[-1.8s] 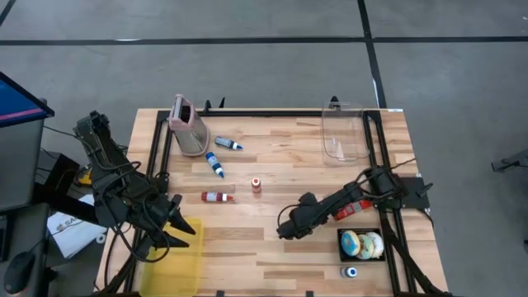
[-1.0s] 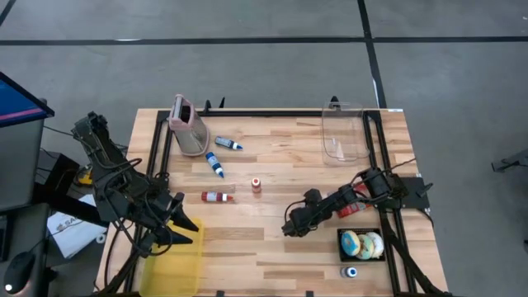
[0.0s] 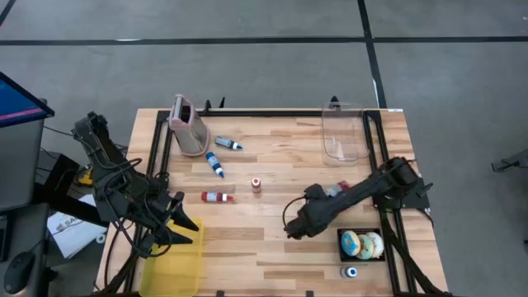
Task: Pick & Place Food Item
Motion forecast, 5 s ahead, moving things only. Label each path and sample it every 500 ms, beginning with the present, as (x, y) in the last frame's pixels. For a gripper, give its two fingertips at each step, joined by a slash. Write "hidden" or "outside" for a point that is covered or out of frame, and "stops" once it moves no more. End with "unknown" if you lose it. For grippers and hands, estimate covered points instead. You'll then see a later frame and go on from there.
red food packet: (341, 196) hidden (265, 251) (244, 260) (241, 259) (238, 258) (237, 257) (205, 255) (174, 254) stops
robot's left gripper: (198, 230)/(192, 241) (198, 232)/(191, 244) (204, 235)/(191, 253) (225, 240)/(210, 259) (240, 238)/(224, 257) (240, 245)/(230, 256) (234, 250)/(234, 250) (203, 237)/(203, 237) (172, 251)/(172, 251) (178, 249)/(178, 249) (173, 249)/(173, 249)
robot's right gripper: (327, 202)/(327, 202) (302, 220)/(302, 220) (261, 250)/(261, 250) (247, 264)/(247, 264) (243, 260)/(243, 260) (241, 255)/(241, 255) (239, 255)/(239, 253) (241, 256)/(241, 246) (243, 258)/(244, 247) (248, 261)/(249, 251) (251, 264)/(252, 253)

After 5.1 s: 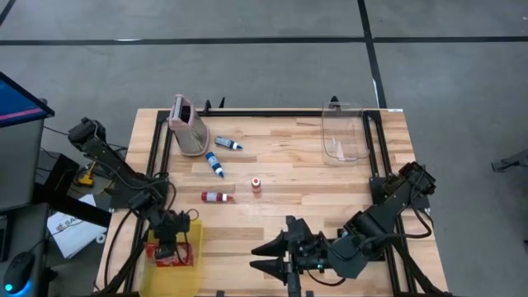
red food packet: (170, 254) (176, 252) (180, 250) stops
robot's left gripper: (174, 249)/(174, 250) (175, 247)/(174, 256) (174, 236)/(175, 244) (197, 247)/(195, 251) (195, 236)/(190, 246) (201, 210)/(197, 222) (209, 191)/(208, 202) (209, 190)/(208, 203) (207, 190)/(207, 201) (209, 195)/(209, 204) (214, 201)/(214, 206)
robot's right gripper: (250, 263)/(252, 253) (250, 262)/(251, 251) (250, 262)/(251, 251) (250, 254)/(252, 244) (268, 236)/(273, 230) (271, 228)/(276, 222) (273, 235)/(278, 229) stops

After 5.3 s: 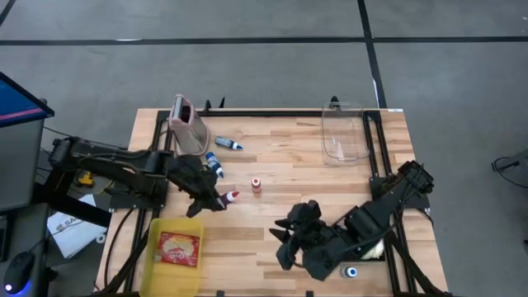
dark red squeeze bottle: (225, 200) (232, 198) (235, 197) (235, 196) (235, 196) (235, 196) (235, 196) (243, 196) (297, 176) hidden hidden
robot's left gripper: (223, 204)/(222, 209) (233, 204)/(231, 210) (236, 203)/(234, 208) (237, 201)/(235, 206) (238, 201)/(236, 206) (238, 200)/(236, 205) (238, 199)/(235, 207) (220, 195)/(217, 206) (195, 192)/(192, 201) (189, 200)/(185, 210) (201, 177)/(201, 188)
robot's right gripper: (270, 228)/(275, 221) (240, 203)/(249, 194) (242, 194)/(252, 186) (236, 191)/(246, 184) (236, 192)/(245, 184) (238, 191)/(243, 187) (236, 190)/(240, 187) (245, 191)/(249, 188) (300, 168)/(306, 166) (331, 142)/(336, 142) (344, 124)/(349, 125)

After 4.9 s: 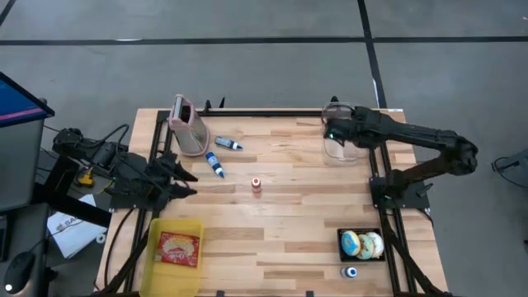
robot's left gripper: (199, 181)/(198, 191) (208, 173)/(210, 183) (209, 171)/(213, 179) (210, 169)/(213, 177) (210, 170)/(213, 177) (210, 171)/(213, 180) (210, 185)/(210, 195) (209, 192)/(208, 203) stops
robot's right gripper: (348, 127)/(353, 129) (338, 113)/(343, 114) (330, 111)/(335, 111) (328, 116)/(333, 116) (325, 117)/(336, 117) (313, 122)/(323, 121) (280, 183)/(285, 177) (258, 198)/(263, 187) (256, 185)/(262, 175) stops

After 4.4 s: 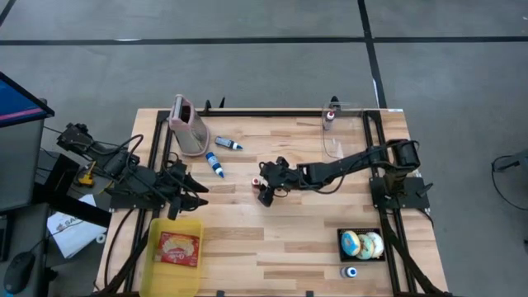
orange-red squeeze bottle: (256, 186) (256, 186) (256, 186) (256, 186) (256, 186) hidden hidden hidden hidden (340, 121) (336, 121)
robot's left gripper: (209, 191)/(208, 202) (209, 191)/(208, 201) (209, 191)/(208, 201) (209, 190)/(208, 201) (209, 190)/(209, 201) (209, 190)/(209, 201) (209, 190)/(208, 201) (209, 189)/(209, 200) (209, 187)/(209, 198) (209, 184)/(210, 194) (209, 181)/(211, 190)
robot's right gripper: (254, 185)/(260, 175) (254, 185)/(259, 175) (253, 184)/(258, 174) (253, 185)/(258, 175) (251, 186)/(256, 176) (252, 185)/(255, 179) (250, 176)/(254, 171) (280, 129)/(286, 126) (331, 114)/(337, 114) (344, 111)/(350, 113) (339, 110)/(345, 113)

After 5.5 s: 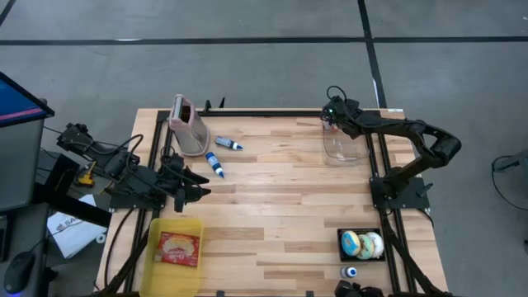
robot's left gripper: (209, 181)/(211, 190) (209, 181)/(211, 190) (209, 181)/(211, 190) (210, 181)/(211, 191) (211, 180)/(211, 191) (209, 188)/(208, 200) (213, 191)/(213, 203) (222, 175)/(222, 188) (228, 147)/(230, 159) (229, 141)/(227, 154) (226, 135)/(224, 147)
robot's right gripper: (337, 114)/(343, 116) (335, 113)/(343, 115) (340, 107)/(349, 110) (298, 126)/(305, 124) (265, 155)/(269, 150) (245, 153)/(249, 146) (240, 155)/(244, 149) (242, 166)/(244, 161) (262, 173)/(265, 166) (277, 169)/(282, 161) (284, 172)/(290, 164)

